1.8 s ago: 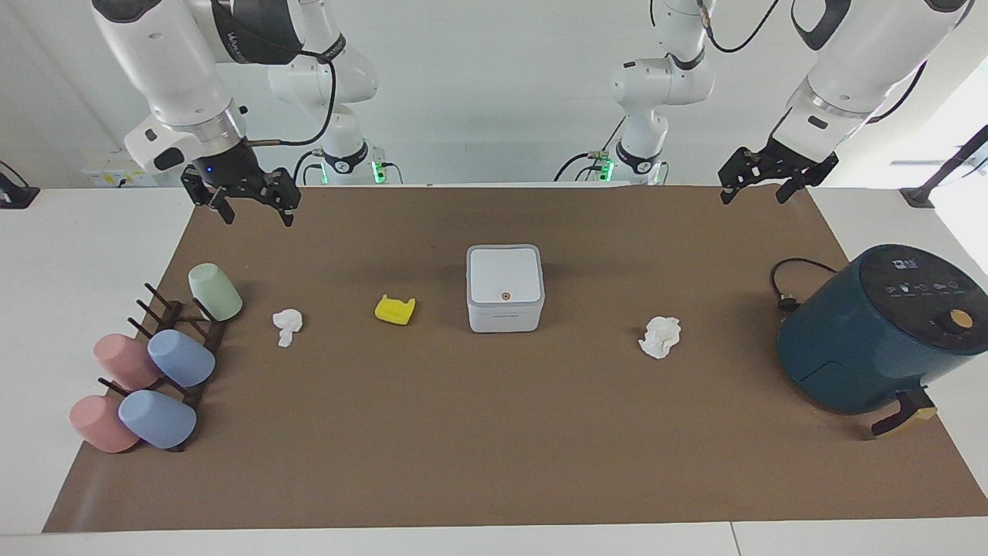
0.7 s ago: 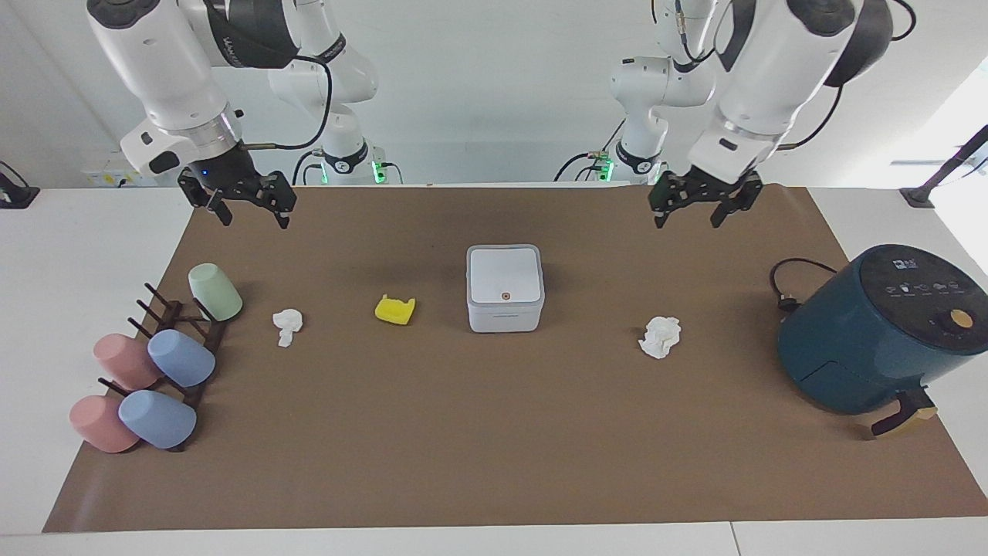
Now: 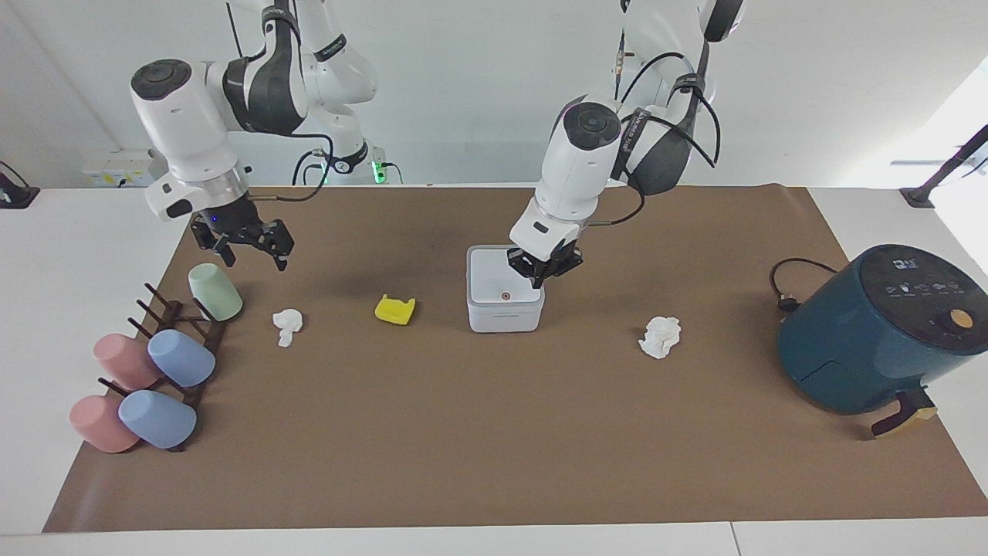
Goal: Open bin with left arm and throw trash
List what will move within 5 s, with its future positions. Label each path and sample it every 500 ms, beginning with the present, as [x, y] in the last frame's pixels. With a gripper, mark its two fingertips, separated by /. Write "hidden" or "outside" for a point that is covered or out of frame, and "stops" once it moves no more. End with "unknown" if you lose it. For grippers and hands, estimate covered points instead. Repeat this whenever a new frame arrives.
small crumpled white tissue: [287, 326] [287, 326] [287, 326] [286, 326] [280, 315] [272, 292] [299, 272] [388, 285] [467, 281] [505, 273] hidden
robot's left gripper: [535, 287]/[536, 286] [519, 294]/[520, 294] [512, 295]/[513, 295] [505, 292]/[506, 292] [505, 293]/[505, 293] [504, 293]/[505, 293] [525, 278]/[525, 278] [621, 257]/[621, 257] [658, 290]/[681, 294] [642, 316]/[684, 327] [644, 331]/[680, 341]
robot's right gripper: [234, 266]/[282, 270] [249, 318]/[293, 322] [265, 318]/[306, 322] [278, 325]/[306, 327] [292, 328]/[297, 328] [278, 290]/[283, 290] [305, 270]/[310, 270] [393, 285]/[398, 285] [478, 281]/[481, 282] [514, 271]/[518, 272] [512, 266]/[536, 271]

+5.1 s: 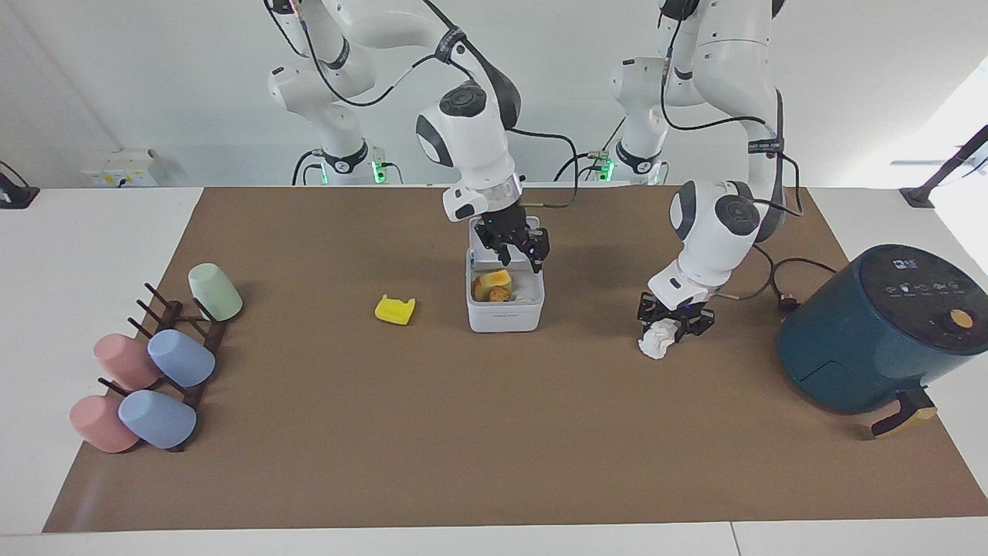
large crumpled white tissue: [661, 337] [652, 337] [639, 318] [538, 293] [517, 278] [508, 274] [517, 286] stops
yellow peel scrap: [395, 310] [395, 310] [395, 310] [394, 310] [389, 307] [387, 306] [392, 305] [412, 298] [468, 286] [497, 282] [515, 286]
robot's left gripper: [646, 332]/[677, 341] [664, 337]/[667, 338] [649, 314]/[652, 314] [543, 287]/[546, 288] [518, 270]/[521, 271] [515, 264]/[518, 265] [501, 259]/[536, 268] [524, 261]/[568, 270] [659, 261]/[706, 263] [736, 207]/[784, 207] [731, 198]/[783, 198]
robot's right gripper: [509, 265]/[536, 271] [446, 268]/[487, 276] [372, 301]/[414, 303] [378, 311]/[417, 311] [376, 312]/[415, 311] [384, 314]/[407, 314] [394, 315]/[396, 315] [413, 306]/[415, 306] [477, 293]/[479, 294] [502, 286]/[504, 287] [491, 278]/[524, 284]

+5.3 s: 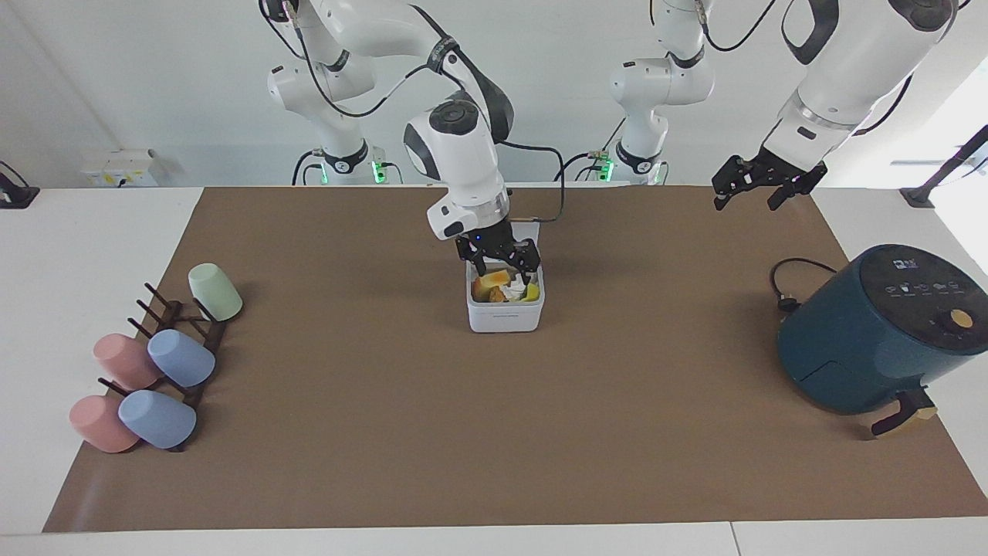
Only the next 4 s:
robot's right gripper: [484, 275]/[525, 283] [414, 290]/[459, 295] [357, 285]/[404, 287] [317, 267]/[366, 269] [302, 251]/[354, 252] [294, 240]/[346, 242] [246, 218]/[297, 223] [231, 218]/[283, 223] [236, 218]/[289, 222]

